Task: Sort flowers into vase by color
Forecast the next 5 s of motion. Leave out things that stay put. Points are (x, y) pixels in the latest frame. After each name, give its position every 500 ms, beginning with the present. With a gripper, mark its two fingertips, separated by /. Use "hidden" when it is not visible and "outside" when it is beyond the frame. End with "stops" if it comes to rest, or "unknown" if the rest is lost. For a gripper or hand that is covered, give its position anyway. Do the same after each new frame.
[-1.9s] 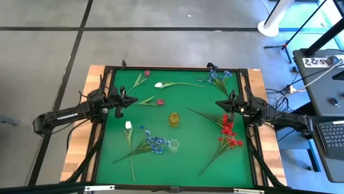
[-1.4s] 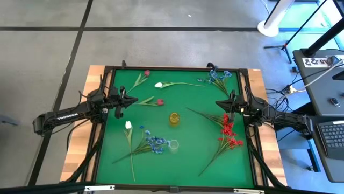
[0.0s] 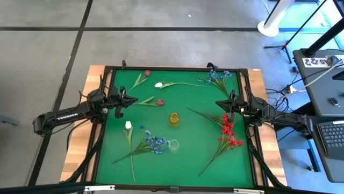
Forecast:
blue flower bunch: (218, 84) (218, 84) (218, 84) (218, 84) (218, 84) (218, 84) (218, 84) (218, 84) (218, 84) (214, 78) (211, 72)
robot's right gripper: (216, 103)/(216, 103) (216, 103)/(216, 103) (216, 103)/(216, 103) (216, 102)/(216, 102) (220, 94)/(220, 94) (224, 84)/(225, 84) (218, 89)/(223, 86) (225, 89)/(230, 87) (224, 92)/(229, 89) (223, 94)/(224, 94) (214, 82)/(214, 82)

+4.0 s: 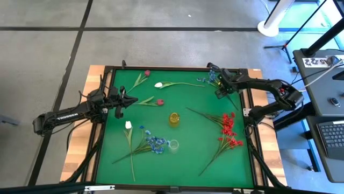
blue flower bunch: (218, 84) (214, 78) (211, 72) (203, 77) (193, 91) (186, 101) (181, 99) (176, 98) (175, 95) (181, 104) (176, 105)
robot's right gripper: (224, 92)/(229, 89) (223, 94)/(224, 94) (214, 82)/(214, 82) (203, 93)/(203, 93) (188, 107)/(188, 107) (180, 108)/(180, 108) (174, 105)/(174, 105) (174, 104)/(174, 104) (175, 102)/(175, 102) (178, 111)/(178, 111) (176, 112)/(176, 111)

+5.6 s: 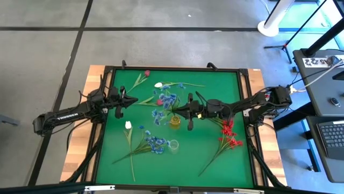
blue flower bunch: (168, 103) (167, 110) (171, 111) stops
white tulip: (175, 85) (175, 85) (175, 85) (175, 85) (175, 85) (175, 85) (175, 85) (175, 85) (175, 85) (176, 82) (177, 75)
robot's left gripper: (138, 100)/(138, 100) (138, 100)/(138, 100) (138, 100)/(138, 100) (138, 100)/(138, 100) (138, 100)/(138, 100) (136, 98)/(136, 98) (136, 94)/(136, 94) (138, 97)/(138, 97) (144, 96)/(144, 96) stops
robot's right gripper: (173, 110)/(173, 110) (174, 114)/(174, 107) (184, 102)/(189, 92) (190, 101)/(195, 92) (192, 92)/(197, 85) (185, 89)/(189, 81) (187, 83)/(191, 76) (187, 84)/(191, 77) (186, 85)/(190, 79) (187, 88)/(189, 84) (191, 84)/(191, 84)

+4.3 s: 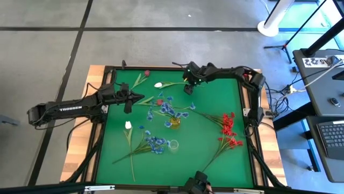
white tulip: (175, 85) (177, 77) (178, 70) (181, 68) (188, 84) (189, 99) (177, 105) (169, 110) (164, 115) (162, 117) (161, 119)
robot's left gripper: (144, 97)/(144, 97) (144, 96)/(144, 96) (144, 93)/(144, 93) (143, 91)/(143, 91) stops
robot's right gripper: (185, 88)/(189, 82) (190, 87)/(190, 86) (189, 76)/(189, 76) (190, 78)/(190, 78) (192, 95)/(192, 95) (184, 104)/(184, 104) (175, 108)/(175, 108) (173, 113)/(173, 112) (175, 120)/(174, 114) (179, 117)/(179, 109) (189, 108)/(190, 101)

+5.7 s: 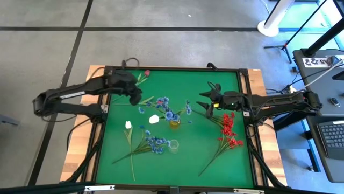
pink tulip: (143, 102) (143, 102) (143, 102) (143, 102) (142, 97) (139, 83) (128, 65) (146, 96) (164, 122) (179, 131) (182, 133)
robot's left gripper: (142, 91)/(143, 92) (141, 103)/(143, 107) (141, 101)/(143, 105) (141, 102)/(142, 106) (141, 105)/(141, 105) (141, 87)/(142, 87) (136, 73)/(136, 73) (149, 106)/(149, 107) (168, 128)/(168, 128) (178, 135)/(178, 135) (181, 138)/(181, 138)

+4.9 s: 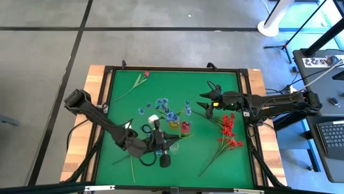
robot's left gripper: (181, 137)/(181, 137) (180, 139)/(180, 140) (176, 138)/(177, 138) (177, 136)/(180, 144) (161, 137)/(166, 148) (141, 90)/(146, 98) (131, 69)/(137, 74) (136, 79)/(141, 83) (131, 87)/(134, 89) (131, 89)/(135, 91) (135, 88)/(135, 89)

